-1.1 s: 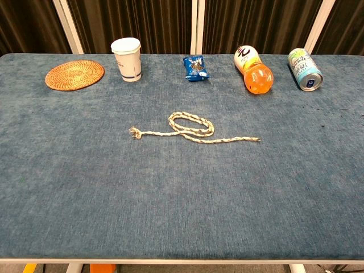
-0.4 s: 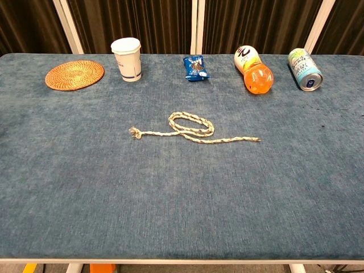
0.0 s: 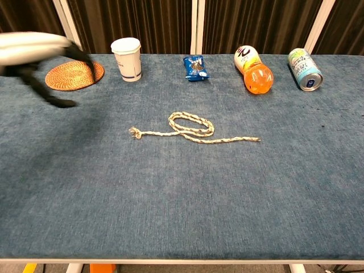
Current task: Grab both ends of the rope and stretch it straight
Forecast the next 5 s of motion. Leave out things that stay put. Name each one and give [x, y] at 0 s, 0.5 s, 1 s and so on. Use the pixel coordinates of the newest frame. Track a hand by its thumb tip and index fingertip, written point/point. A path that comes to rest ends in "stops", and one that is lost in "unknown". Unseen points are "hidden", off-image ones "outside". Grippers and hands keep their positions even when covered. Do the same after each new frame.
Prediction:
braided cream rope: [193, 130] [193, 130] [193, 130] [193, 130] [192, 130] [189, 128] [185, 128] [184, 129] [183, 129] [182, 130] [178, 126]
left robot hand: [75, 104]/[94, 80] [129, 117]/[140, 104] [146, 133]/[152, 125] [150, 138]/[152, 132] [147, 137]/[147, 132] [135, 135]/[139, 130] [124, 135]/[129, 129] [119, 135]/[125, 129] [120, 136]/[125, 129] [118, 137]/[124, 130] [103, 129]/[109, 121]
right robot hand: outside outside outside outside outside outside [322, 118]/[304, 101] [252, 133]/[242, 125] [237, 143]/[231, 137] [234, 143]/[230, 138] [247, 130]/[243, 125]

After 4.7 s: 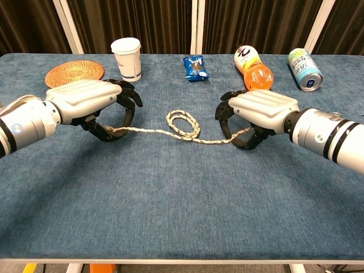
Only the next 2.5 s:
braided cream rope: [182, 129] [178, 122] [182, 112] [186, 112] [189, 130] [192, 143]
left robot hand: [118, 138]/[124, 131] [88, 124]/[95, 116] [42, 115]/[47, 107] [15, 116]/[20, 108] [18, 128]/[29, 113] [19, 133]/[40, 107]
right robot hand: [234, 142]/[230, 138] [252, 126]/[247, 121] outside outside [363, 131]/[359, 114] [363, 134]/[352, 103]

